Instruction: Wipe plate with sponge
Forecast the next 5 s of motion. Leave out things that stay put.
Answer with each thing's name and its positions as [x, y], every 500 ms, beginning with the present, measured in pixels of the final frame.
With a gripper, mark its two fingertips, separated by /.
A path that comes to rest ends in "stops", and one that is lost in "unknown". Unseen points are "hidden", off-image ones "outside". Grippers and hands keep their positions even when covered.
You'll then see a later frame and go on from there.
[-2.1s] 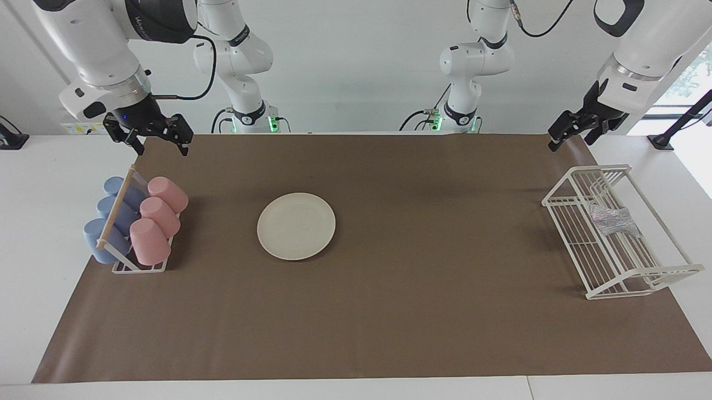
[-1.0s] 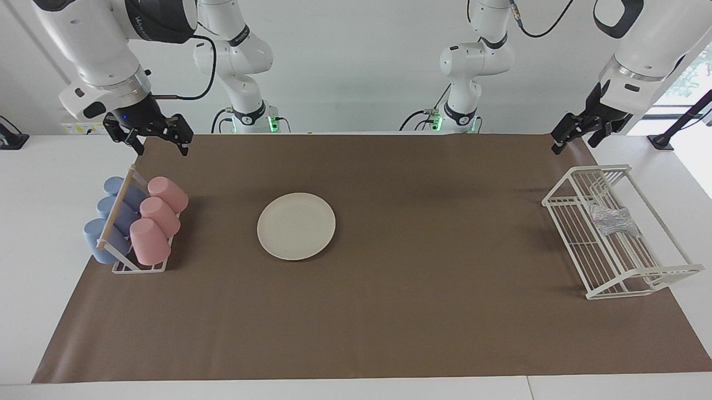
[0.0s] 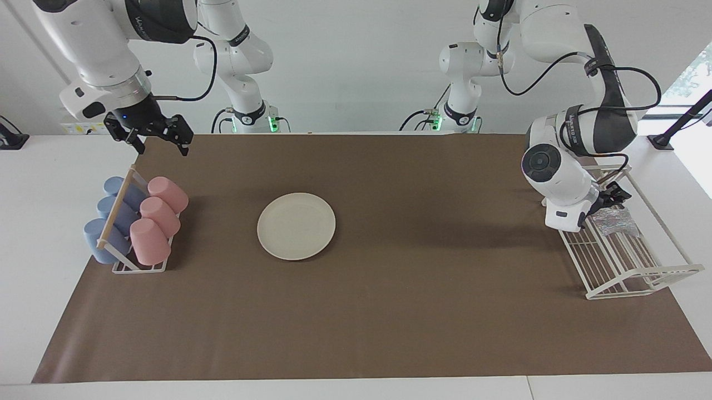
silvery mesh sponge: [613, 220] [613, 220] [618, 218] [611, 215] [559, 189] [521, 173] [472, 158] [429, 152] [399, 149] stops
robot's left gripper: [585, 226]/[620, 207] [593, 226]/[620, 211] [607, 221]/[608, 221] [609, 220]/[611, 219] [565, 190]/[566, 190] [537, 167]/[537, 166] [474, 151]/[474, 151] [433, 147]/[433, 147] [416, 146]/[416, 146] stops
robot's right gripper: [144, 151]/[184, 153] [152, 147]/[192, 151] [154, 146]/[193, 151] [161, 144]/[200, 150] [166, 136]/[201, 150] [223, 118]/[248, 139] [286, 115]/[303, 138] [329, 118]/[340, 140] [365, 114]/[372, 138] [376, 129]/[382, 154] [392, 129]/[396, 154]

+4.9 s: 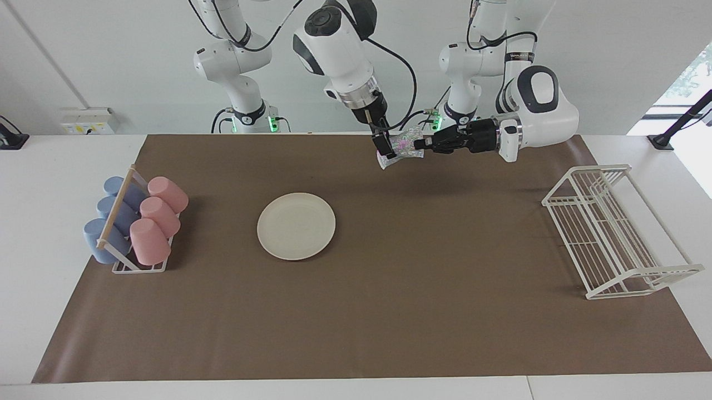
silvery mesh sponge: [400, 148] [407, 146] [407, 147] [407, 147] [387, 157] [347, 181] [322, 197] [311, 203] [299, 216] [283, 225] [304, 219]
robot's left gripper: [417, 145]/[417, 145] [417, 144]/[417, 145] [417, 144]/[417, 145] [418, 142]/[418, 146] [426, 135]/[422, 148] [426, 136]/[423, 149] [426, 144]/[427, 157] [433, 161]/[440, 170] [445, 177]/[461, 183] [449, 180]/[466, 184] [450, 181]/[466, 184]
robot's right gripper: [390, 130]/[394, 155] [397, 135]/[400, 150] [400, 145]/[400, 146] [399, 146]/[399, 146] [387, 155]/[387, 155] [336, 183]/[336, 183] [305, 200]/[305, 201] [301, 208]/[301, 208] [293, 219]/[294, 219] [276, 230]/[276, 230] [301, 222]/[302, 222]

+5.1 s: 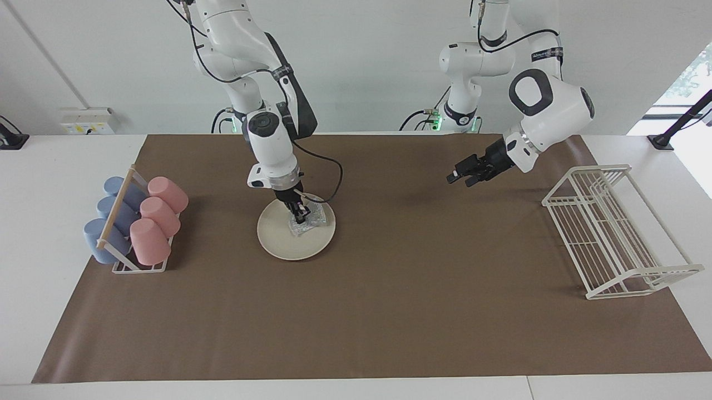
silvery mesh sponge: [307, 218] [288, 226] [307, 220] [321, 213] [346, 191] [370, 169] [387, 153] stops
robot's left gripper: [450, 181]/[466, 184] [450, 181]/[466, 184] [451, 183]/[467, 186] [452, 184]/[468, 186] [453, 185]/[469, 187] [447, 166]/[452, 173] [432, 140]/[437, 156] [404, 132]/[414, 152] [403, 136]/[413, 154] [401, 147]/[403, 150] [402, 148]/[402, 149]
robot's right gripper: [301, 222]/[301, 222] [278, 232]/[278, 233] [302, 224]/[303, 225] [312, 221]/[312, 221] [342, 192]/[342, 192] [375, 154]/[375, 154] stops

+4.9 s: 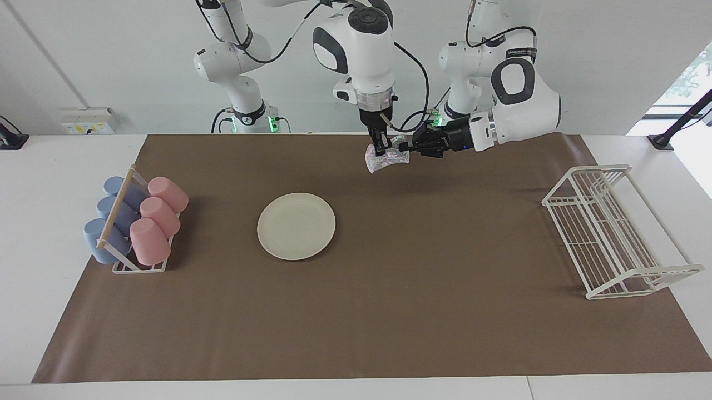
silvery mesh sponge: [387, 154] [394, 160] [422, 181] [444, 189] [506, 192] [549, 187] [600, 185] [615, 200] [611, 211] stops
robot's left gripper: [402, 148]/[402, 149] [405, 152]/[405, 152] [432, 173]/[433, 173] [463, 185]/[463, 185] [516, 181]/[517, 181] [559, 164]/[561, 164] [599, 165]/[600, 164] [610, 190]/[611, 189] [595, 207]/[597, 206] [592, 214]/[602, 207] [577, 220]/[609, 200]
robot's right gripper: [380, 154]/[380, 154] [361, 152]/[374, 167] [256, 168]/[289, 177] [205, 170]/[242, 173] [188, 169]/[226, 166] [181, 168]/[219, 166] stops

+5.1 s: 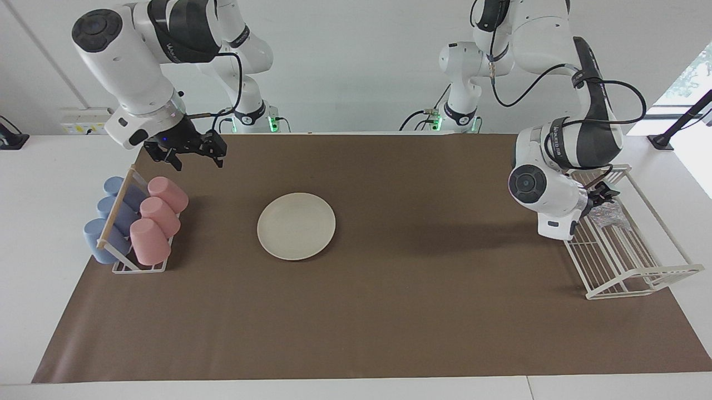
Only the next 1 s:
robot's left gripper: [575, 220]/[607, 199] [573, 205]/[605, 184] [565, 157]/[596, 145]
robot's right gripper: [181, 168]/[219, 165] [169, 171]/[209, 170] [167, 171]/[208, 169]

